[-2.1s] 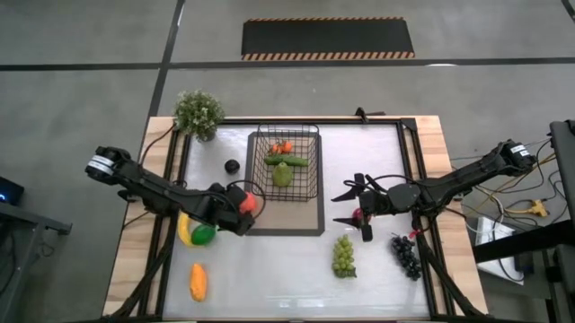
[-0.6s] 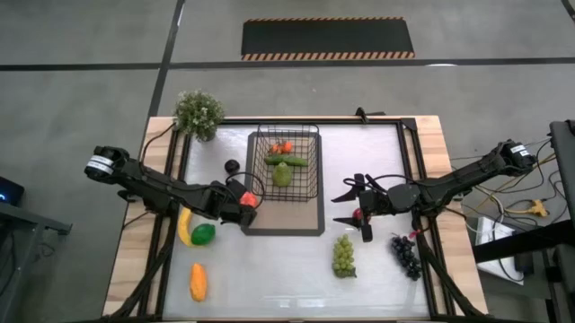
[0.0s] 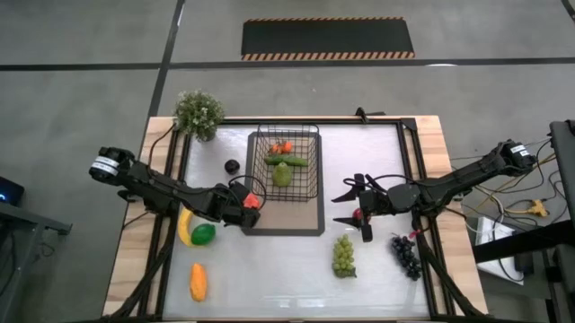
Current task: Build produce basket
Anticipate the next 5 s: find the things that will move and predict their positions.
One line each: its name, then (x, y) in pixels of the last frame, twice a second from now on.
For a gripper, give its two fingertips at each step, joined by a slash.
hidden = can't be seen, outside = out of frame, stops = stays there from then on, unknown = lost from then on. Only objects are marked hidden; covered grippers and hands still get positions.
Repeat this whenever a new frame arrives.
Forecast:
red bell pepper: (249, 203) (254, 206) (259, 209) (265, 214) (273, 220) (276, 223) (278, 221) (283, 211) (289, 199) (295, 170) (295, 144)
robot's left gripper: (240, 196)/(256, 208) (241, 197)/(253, 207) (248, 206)/(255, 221) (261, 199)/(262, 222) (271, 209)/(271, 233) (274, 213)/(274, 237) (277, 207)/(277, 231) (277, 203)/(278, 231) (270, 196)/(273, 224) (251, 175)/(260, 203) (245, 171)/(256, 198)
robot's right gripper: (333, 219)/(331, 203) (333, 219)/(331, 203) (330, 220)/(328, 203) (306, 222)/(306, 204) (288, 233)/(285, 206) (286, 234)/(281, 206) (287, 235)/(280, 208) (286, 232)/(280, 209) (293, 219)/(289, 196) (295, 171)/(298, 152) (299, 155)/(302, 139)

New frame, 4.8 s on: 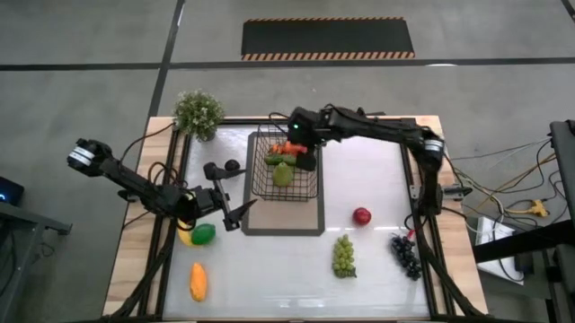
red bell pepper: (296, 146) (293, 142) (293, 142) (293, 143) (295, 144) (296, 145) (300, 150) (300, 153) (299, 159) stops
robot's right gripper: (299, 155)/(302, 139) (300, 153)/(303, 136) (300, 154)/(302, 136) (300, 155)/(303, 136) (299, 154)/(303, 135) (298, 140)/(299, 137) (302, 141)/(302, 141) (297, 146)/(297, 146) (289, 156)/(289, 156) (289, 156)/(289, 156) (295, 166)/(295, 166)

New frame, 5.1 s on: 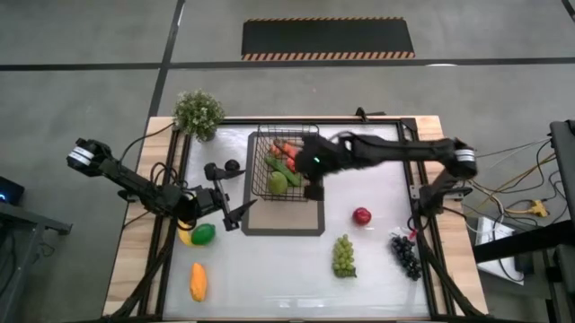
robot's left gripper: (246, 172)/(256, 198) (245, 168)/(259, 189) (230, 163)/(243, 182) (223, 159)/(233, 178) (228, 159)/(237, 177) (228, 156)/(237, 173) stops
robot's right gripper: (297, 174)/(297, 174) (316, 202)/(316, 201) (325, 201)/(325, 201) stops

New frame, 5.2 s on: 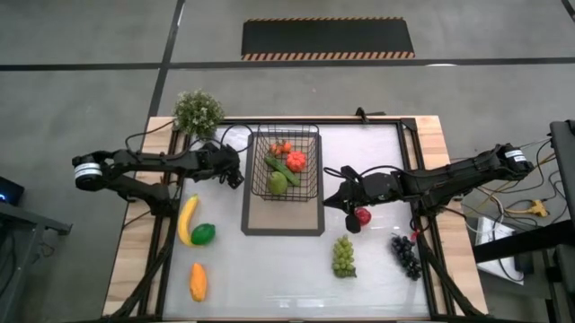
dark round plum: hidden hidden hidden (235, 153) (249, 163) (264, 167) (269, 169) (269, 171) (269, 172) (269, 170) (274, 160)
robot's left gripper: (226, 157)/(237, 168) (226, 161)/(235, 171) (228, 158)/(236, 166) (236, 151)/(243, 158) (255, 164)/(254, 167) (271, 168)/(269, 170) (275, 170)/(274, 172) (275, 171)/(274, 173) (275, 171)/(274, 173) (275, 170)/(274, 176) (269, 155)/(270, 168)
robot's right gripper: (322, 204)/(322, 204) (322, 204)/(322, 204) (321, 204)/(321, 204) (317, 200)/(317, 200) (315, 191)/(316, 175) (300, 185)/(303, 165) (275, 187)/(277, 165) (270, 183)/(272, 160) (270, 179)/(272, 164) (270, 177)/(272, 162) (274, 170)/(278, 156)

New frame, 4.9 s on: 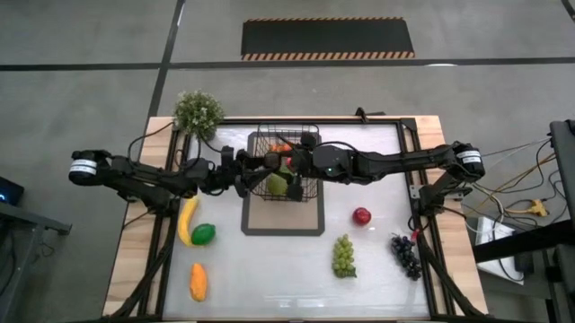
dark round plum: (272, 161) (280, 157) (285, 149) (284, 150) (281, 155) stops
robot's left gripper: (270, 159)/(271, 170) (267, 152)/(269, 167) (263, 149)/(265, 164) (262, 148)/(265, 163) (262, 148)/(265, 164) (262, 148)/(265, 164) (262, 148)/(265, 164) (264, 154)/(265, 171) (266, 170)/(262, 190) (266, 175)/(261, 196) (266, 175)/(261, 196)
robot's right gripper: (273, 170)/(277, 156) (280, 164)/(286, 151) (284, 151)/(291, 142) (275, 155)/(281, 146) (278, 157)/(284, 148) (277, 159)/(285, 148) (278, 153)/(284, 143) (291, 148)/(294, 141) (320, 189)/(321, 182) (342, 243)/(341, 236) (357, 258)/(358, 256)

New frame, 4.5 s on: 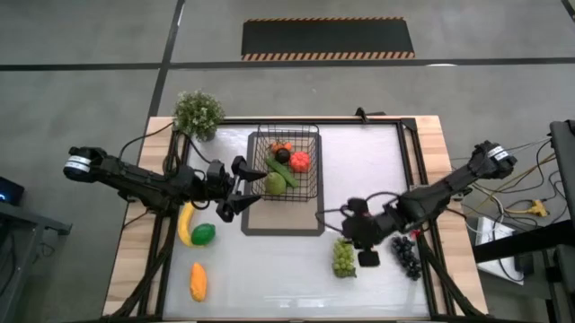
green grape bunch: (343, 257) (343, 257) (343, 257) (343, 257) (343, 257) (342, 256) (342, 257) (339, 258) (325, 256) (307, 234) (299, 203)
robot's left gripper: (266, 175)/(261, 196) (266, 175)/(261, 196) (266, 175)/(261, 196) (267, 176)/(261, 196) (266, 174)/(261, 195) (266, 173)/(261, 195) (265, 172)/(261, 194) (265, 172)/(261, 194) (263, 170)/(259, 192) (255, 166)/(251, 189) (252, 165)/(250, 190)
robot's right gripper: (342, 243)/(341, 236) (357, 258)/(358, 256) (363, 272)/(364, 270) (354, 283)/(365, 270) (341, 283)/(356, 270) (340, 276)/(351, 268) (344, 275)/(347, 272) (344, 278)/(345, 276) (336, 272)/(336, 271) (318, 245)/(319, 243) (302, 214)/(303, 212)

